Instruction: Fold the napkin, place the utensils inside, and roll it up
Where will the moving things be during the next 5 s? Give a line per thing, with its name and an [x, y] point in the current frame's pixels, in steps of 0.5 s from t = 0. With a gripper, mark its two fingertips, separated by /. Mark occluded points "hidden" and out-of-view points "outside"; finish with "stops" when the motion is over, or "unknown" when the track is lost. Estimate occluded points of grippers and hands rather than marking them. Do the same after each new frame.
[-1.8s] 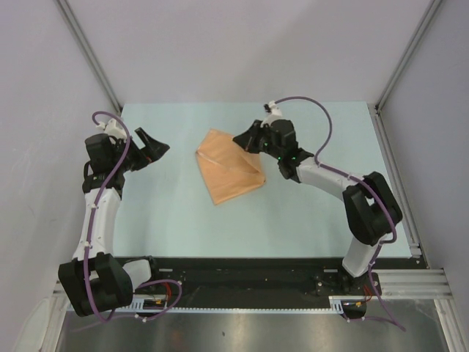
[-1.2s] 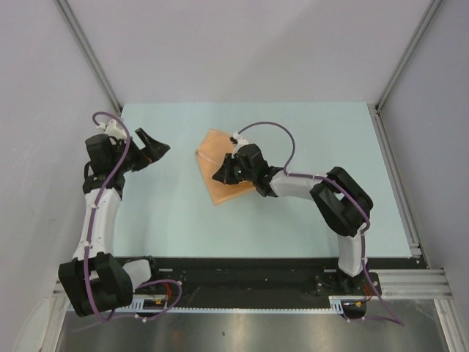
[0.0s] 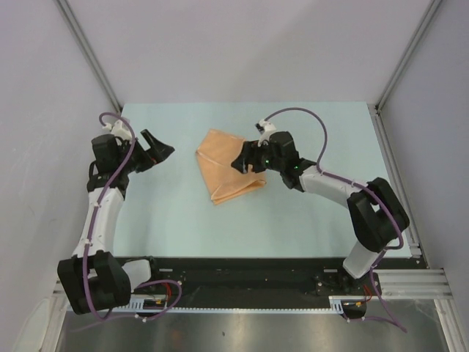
orange cloth napkin: [229, 167] [229, 167] [230, 167] [230, 167] [241, 176] [251, 184] stops
robot's left gripper: [156, 157]/[173, 149] [159, 159]/[176, 150] [160, 159]/[177, 150] [165, 160]/[183, 152] [197, 203]/[213, 197] [213, 209]/[223, 205] [225, 215]/[229, 213] [228, 215]/[228, 215] [227, 211]/[227, 211] stops
robot's right gripper: [231, 165]/[246, 162] [258, 177]/[270, 177] [260, 181]/[265, 182] [263, 182]/[263, 182] [269, 200]/[269, 200] [277, 213]/[277, 213] [278, 214]/[278, 214] [271, 207]/[288, 207] [239, 218]/[257, 204] [224, 227]/[238, 210] [231, 213]/[246, 200]

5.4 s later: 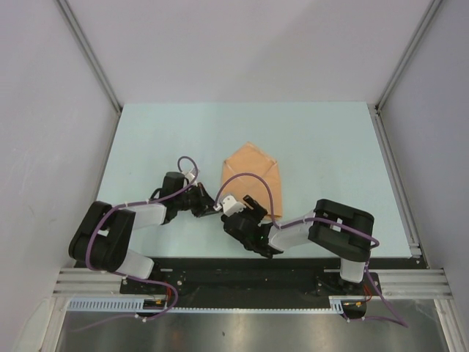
orange cloth napkin: [251, 185] [250, 185] [247, 187] [244, 189] [243, 190] [244, 190] [244, 190] stops
robot's left gripper: [223, 209]/[223, 209] [222, 209]/[222, 209] [210, 203]/[218, 199] [194, 208]/[206, 204] [207, 217]/[217, 215] [219, 216]/[229, 215] [223, 207]/[232, 207] [225, 205]/[234, 204] stops
robot's right gripper: [241, 212]/[255, 201] [250, 212]/[251, 211] [241, 213]/[241, 213] [233, 219]/[233, 219] [234, 218]/[234, 218] [234, 218]/[234, 218] [234, 218]/[234, 218] [234, 218]/[234, 218] [240, 215]/[244, 214] [240, 219]/[250, 210] [241, 220]/[248, 213]

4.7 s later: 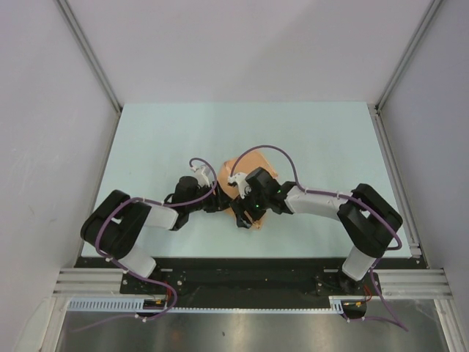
robot's left gripper: [227, 202]/[235, 201] [226, 203]/[234, 202] [219, 201]/[230, 200] [216, 206]/[228, 206] [222, 206]/[233, 206] [223, 203]/[234, 203] stops
robot's right gripper: [238, 224]/[249, 212] [243, 218]/[246, 214] [243, 219]/[243, 219] [239, 221]/[239, 221] [241, 222]/[241, 222] [241, 222]/[241, 222] [241, 218]/[247, 216] [242, 233]/[252, 220] [252, 221]/[252, 221] [252, 217]/[252, 217] [245, 217]/[261, 209]

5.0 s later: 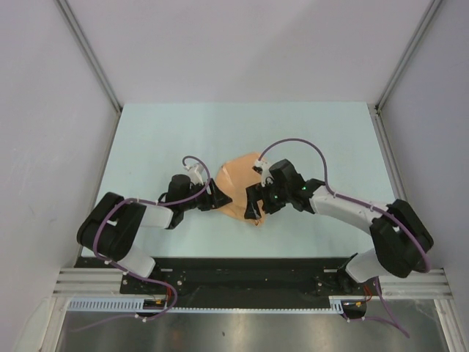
robot's left gripper: [220, 201]/[231, 199] [220, 201]/[231, 199] [220, 201]/[231, 199] [220, 201]/[231, 199] [205, 200]/[221, 200] [208, 196]/[223, 195] [216, 196]/[218, 196] stops
robot's right gripper: [245, 217]/[261, 209] [248, 228]/[267, 224] [248, 217]/[263, 218] [254, 215]/[260, 215] [255, 215]/[260, 215] [255, 215]/[259, 216] [254, 215]/[259, 216] [247, 200]/[266, 192] [227, 224]/[236, 205] [226, 218]/[229, 208] [225, 208]/[226, 205]

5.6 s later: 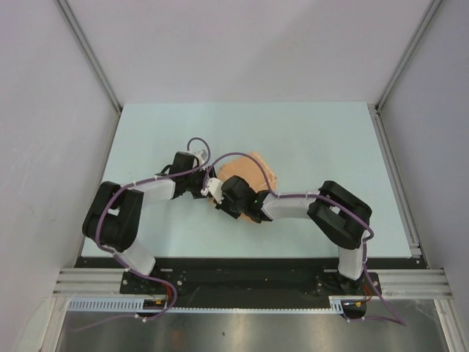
orange cloth napkin: [245, 188] [245, 194] [246, 197] [246, 197] [246, 197] [246, 196] [246, 194] [246, 194] [245, 195] [244, 198] [243, 205]
robot's left gripper: [212, 195]/[224, 193] [198, 198]/[213, 195] [204, 204]/[219, 203] [210, 204]/[223, 203] [220, 206]/[220, 206] [220, 206]/[220, 206] [221, 206]/[221, 206] [220, 205]/[220, 205] [220, 205]/[220, 205] [208, 197]/[220, 194] [200, 206]/[214, 203]
robot's right gripper: [226, 208]/[226, 208] [230, 216]/[230, 216] [228, 215]/[228, 215] [229, 214]/[229, 214] [229, 214]/[229, 214] [230, 200]/[235, 198] [235, 234]/[243, 221] [242, 227]/[251, 215] [248, 218]/[251, 215] [241, 221]/[242, 221] [237, 229]/[238, 229]

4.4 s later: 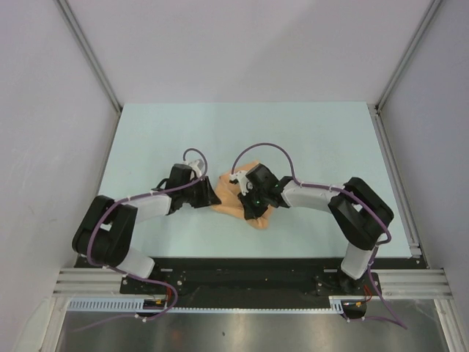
orange cloth napkin: [245, 196] [243, 204] stops
robot's left gripper: [215, 203]/[220, 201] [201, 199]/[215, 196] [204, 208]/[216, 205] [212, 207]/[212, 207] [213, 206]/[213, 206] [213, 206]/[213, 206] [213, 206]/[213, 206] [213, 205]/[213, 205] [203, 200]/[217, 196] [201, 203]/[216, 199] [210, 201]/[218, 199]
robot's right gripper: [246, 218]/[246, 218] [238, 228]/[238, 227] [237, 230]/[237, 230] [237, 230]/[239, 230] [237, 211]/[248, 203] [234, 244]/[247, 226] [238, 244]/[250, 228] [243, 238]/[248, 232] [240, 235]/[242, 234] stops

